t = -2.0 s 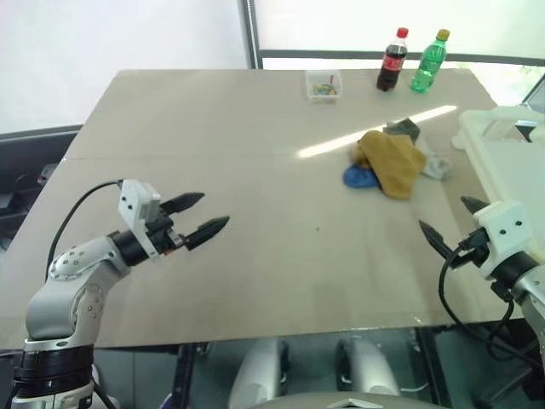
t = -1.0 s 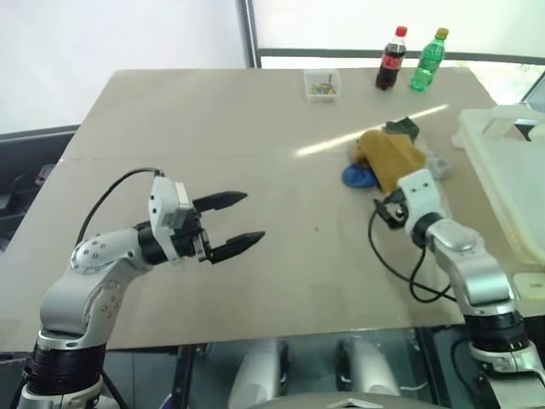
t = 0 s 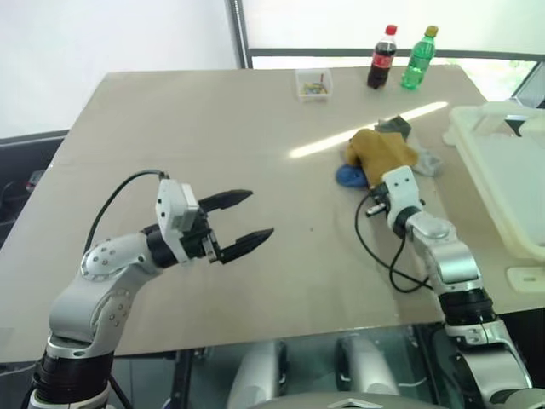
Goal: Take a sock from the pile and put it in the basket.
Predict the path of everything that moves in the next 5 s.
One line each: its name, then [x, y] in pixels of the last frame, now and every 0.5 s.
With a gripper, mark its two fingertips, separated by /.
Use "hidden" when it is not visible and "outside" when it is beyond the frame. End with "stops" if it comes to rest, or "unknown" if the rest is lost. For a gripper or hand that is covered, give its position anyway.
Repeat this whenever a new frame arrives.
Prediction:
mustard yellow sock: [381, 164] [301, 208] [300, 233] [302, 262] [304, 254] [307, 246] [320, 248] [317, 256] stops
left gripper: [253, 193]/[274, 229] [246, 187]/[269, 222] [247, 200]/[267, 235] [250, 214]/[268, 250] [257, 233]/[270, 252] [263, 251]/[271, 254] [276, 240]/[282, 244] [272, 234]/[290, 262] [257, 212]/[277, 242] [265, 195]/[286, 227] [264, 191]/[287, 222]
right gripper: [377, 187]/[384, 185] [298, 230]/[302, 226] [316, 255]/[318, 249] [335, 280]/[335, 273] [333, 259]/[336, 252] [332, 238]/[338, 232] [354, 248]/[359, 242] [347, 254]/[368, 223] [399, 174]/[419, 153] [400, 168]/[411, 158] [397, 165]/[403, 159]

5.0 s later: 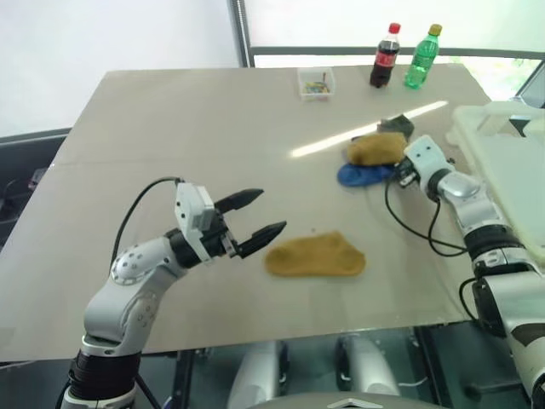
mustard yellow sock: [381, 150] [360, 155] [317, 178] [265, 196] [297, 207] [297, 209] [298, 211] [299, 215] [310, 245] [312, 250] [315, 251]
left gripper: [264, 191]/[287, 222] [262, 194]/[285, 224] [262, 196]/[285, 227] [259, 203]/[284, 232] [260, 206]/[282, 237] [254, 208]/[277, 233] [249, 208]/[271, 222] [265, 218]/[272, 220] [273, 244]/[279, 248] [277, 248]/[282, 256] [269, 246]/[285, 265]
right gripper: [397, 165]/[403, 159] [373, 176]/[377, 170] [327, 195]/[331, 190] [284, 204]/[289, 199] [321, 214]/[326, 208] [314, 216]/[334, 196] [318, 198]/[329, 185] [322, 212]/[328, 206] [334, 241]/[340, 235] [340, 247]/[346, 241] [345, 248]/[351, 240]

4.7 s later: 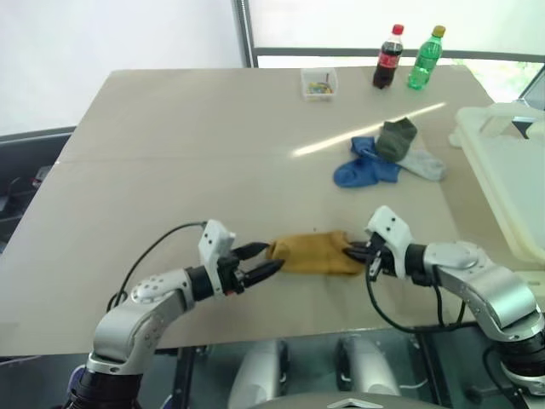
mustard yellow sock: [316, 256] [318, 256] [318, 256] [316, 255] [316, 255] [316, 253] [317, 253] [320, 253] [324, 253] [326, 254] [329, 254]
mustard yellow sock: [313, 251] [316, 251] [317, 251] [313, 250] [313, 250] [313, 248] [314, 249] [318, 250] [321, 250] [324, 251] [326, 251]
left gripper: [270, 245]/[284, 262] [269, 246]/[285, 267] [272, 242]/[287, 264] [284, 238]/[295, 256] [293, 251]/[308, 268] [272, 240]/[289, 256] [262, 247]/[279, 262] [275, 251]/[290, 268] [292, 247]/[306, 264] [300, 245]/[313, 263] [307, 244]/[320, 261]
right gripper: [342, 251]/[348, 244] [346, 246]/[352, 238] [341, 246]/[346, 238] [325, 251]/[329, 245] [324, 251]/[329, 245] [327, 247]/[331, 242] [329, 247]/[332, 243] stops

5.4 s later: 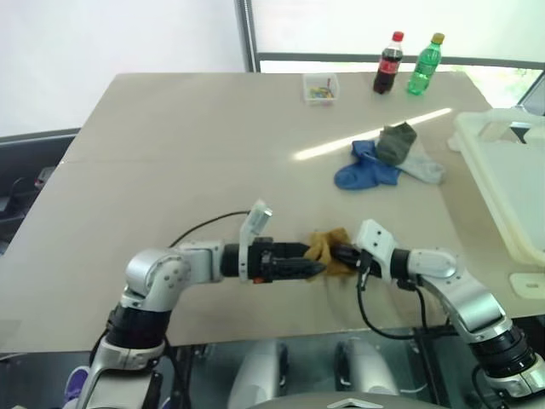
mustard yellow sock: [333, 255] [324, 256] [319, 256] [319, 256] [321, 256] [331, 256] [339, 256] [344, 255] stops
mustard yellow sock: [331, 252] [321, 253] [317, 252] [317, 252] [319, 252] [329, 253] [336, 254] [343, 252] stops
left gripper: [315, 250]/[326, 268] [293, 261]/[306, 279] [288, 255]/[301, 272] [284, 256]/[296, 275] [289, 263]/[301, 284] [308, 256]/[319, 277] [325, 254]/[334, 277] [346, 250]/[357, 269] [355, 247]/[371, 263] [355, 248]/[370, 267] [354, 249]/[368, 271]
right gripper: [329, 251]/[332, 247] [330, 251]/[333, 247] [330, 251]/[333, 247] [330, 251]/[333, 247] [330, 252]/[333, 248] [332, 254]/[336, 250] [339, 257]/[343, 252] [349, 259]/[352, 254] [352, 258]/[355, 253] [348, 248]/[352, 244] [345, 239]/[349, 235]

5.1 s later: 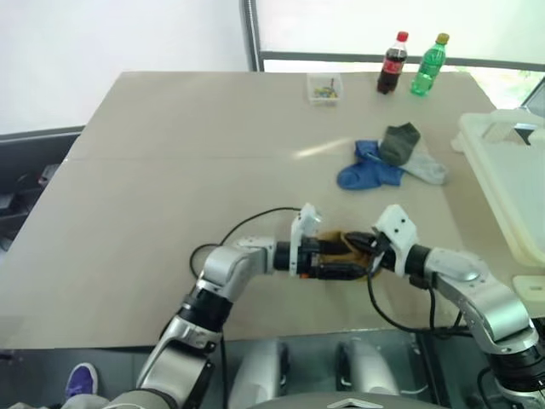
mustard yellow sock: [347, 256] [348, 256] [350, 256] [350, 256] [353, 254] [355, 253] [353, 254] [358, 242] [428, 181] [515, 124] [502, 146]
mustard yellow sock: [346, 254] [346, 254] [348, 255] [348, 255] [351, 252] [354, 251] [351, 252] [356, 240] [426, 179] [514, 122] [501, 145]
left gripper: [354, 249]/[368, 272] [348, 248]/[357, 272] [343, 247]/[354, 272] [341, 247]/[352, 273] [331, 239]/[342, 265] [318, 233]/[331, 261] [312, 230]/[325, 259] [307, 225]/[322, 254] [310, 213]/[328, 243] [317, 201]/[338, 230] [308, 200]/[331, 227]
right gripper: [344, 237]/[348, 233] [347, 241]/[351, 236] [346, 243]/[351, 239] [343, 248]/[347, 244] [342, 251]/[352, 237] [345, 250]/[367, 230] [346, 253]/[369, 236] [352, 240]/[370, 230] [424, 179]/[438, 175] [511, 124]/[525, 116] [491, 137]/[512, 126]

